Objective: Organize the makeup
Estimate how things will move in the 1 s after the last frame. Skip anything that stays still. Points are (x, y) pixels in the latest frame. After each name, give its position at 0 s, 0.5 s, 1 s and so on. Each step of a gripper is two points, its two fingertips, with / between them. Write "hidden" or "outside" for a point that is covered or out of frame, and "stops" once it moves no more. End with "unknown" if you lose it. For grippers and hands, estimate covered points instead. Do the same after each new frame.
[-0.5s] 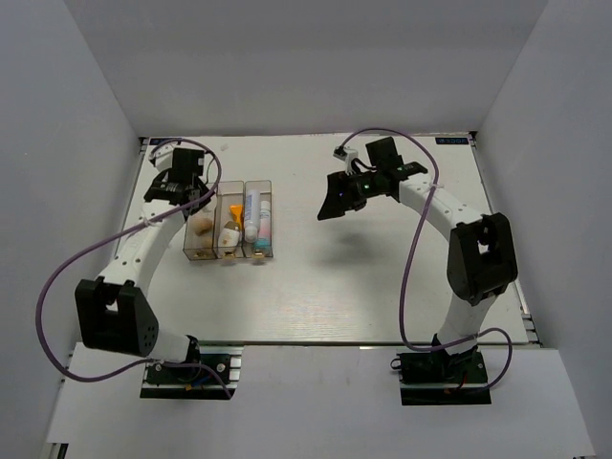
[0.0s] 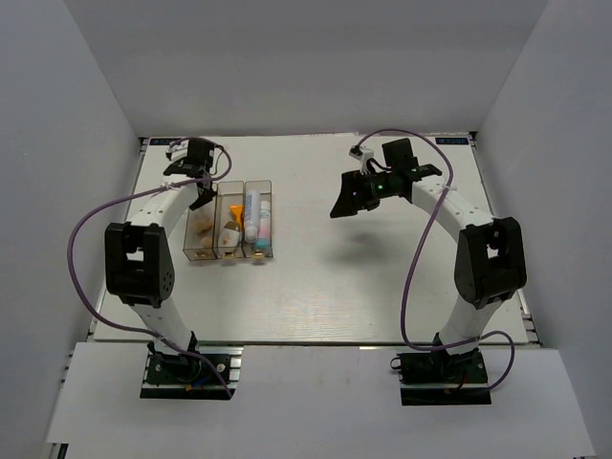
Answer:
robot's left gripper: (198, 204)/(198, 204) (188, 210)/(208, 200) (207, 184)/(233, 172)
robot's right gripper: (330, 214)/(346, 210) (334, 213)/(349, 208) (345, 209)/(364, 200)

